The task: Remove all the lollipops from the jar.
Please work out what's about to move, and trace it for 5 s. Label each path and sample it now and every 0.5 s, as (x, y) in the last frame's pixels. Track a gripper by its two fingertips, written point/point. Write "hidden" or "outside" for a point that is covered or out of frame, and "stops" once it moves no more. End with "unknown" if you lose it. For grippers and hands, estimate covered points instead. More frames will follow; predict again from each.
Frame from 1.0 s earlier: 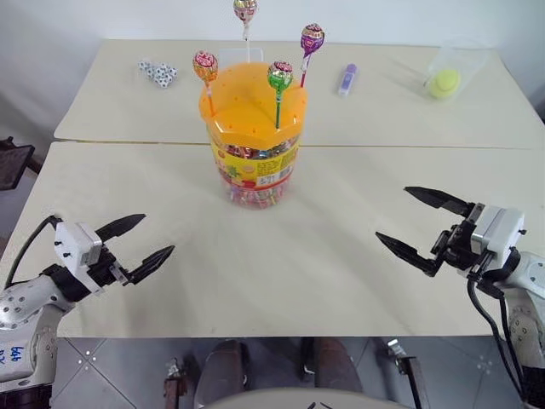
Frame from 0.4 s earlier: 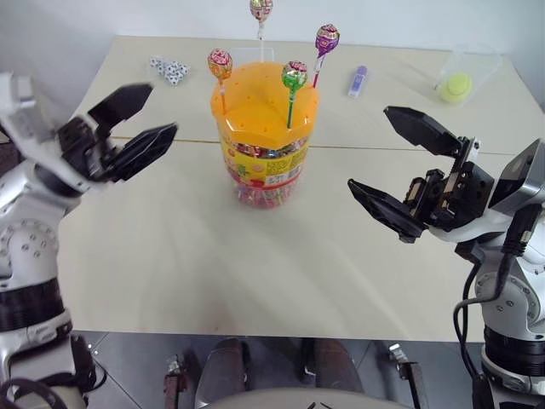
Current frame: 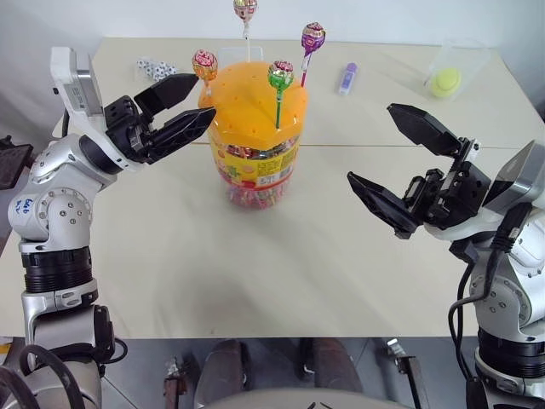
orange lollipop: (207, 78) (217, 73) (109, 169) (104, 231) (127, 210) (131, 205) (123, 210) (129, 207) (128, 206) (121, 210) (117, 213)
pale pink lollipop with white stick: (246, 24) (255, 24) (235, 25) (249, 24) (249, 23) (247, 22) hidden (117, 225) (123, 252) (120, 269) (118, 273)
purple lollipop: (310, 49) (317, 46) (299, 46) (313, 46) (316, 45) (312, 44) (297, 45) (309, 45) (310, 45) (301, 45) (296, 43)
green lollipop: (279, 88) (295, 89) (278, 89) (289, 88) (290, 87) (286, 88) (274, 88) (285, 87) (286, 86) (278, 86) (271, 88)
left gripper: (198, 77)/(215, 109) (222, 85)/(227, 90) (115, 174)/(117, 176) (118, 195)/(123, 202) (167, 79)/(179, 101) (230, 36)/(241, 50) outside (118, 232)/(121, 233) (106, 221)/(128, 237) (100, 154)/(129, 190) (122, 126)/(142, 163)
right gripper: (387, 107)/(347, 174) (393, 115)/(351, 176) (330, 181)/(323, 253) (358, 168)/(347, 229) (427, 87)/(390, 144) (446, 68)/(399, 121) (417, 81)/(371, 142) (342, 161)/(331, 225) (336, 157)/(325, 216) (336, 80)/(313, 125) (301, 50)/(280, 73)

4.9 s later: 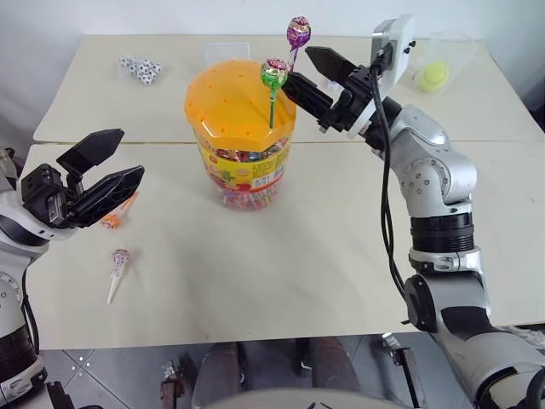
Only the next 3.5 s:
purple lollipop: (296, 44) (295, 39) (393, 148) (400, 221) (407, 238) (401, 236) (408, 239) (406, 236)
green lollipop: (273, 87) (263, 92) (272, 92) (265, 91) (276, 90) (265, 91) (377, 105) (433, 202)
left gripper: (123, 131)/(144, 168) (114, 106)/(134, 142) (169, 163)/(181, 213) (174, 173)/(185, 222) (128, 126)/(143, 163) (139, 128)/(155, 164) (163, 144)/(179, 195) (197, 188)/(203, 242)
right gripper: (306, 49)/(280, 76) (284, 57)/(278, 62) (391, 157)/(388, 160) (406, 200)/(396, 223) (308, 85)/(292, 140) (263, 107)/(258, 124) (368, 125)/(366, 129) (436, 208)/(434, 214)

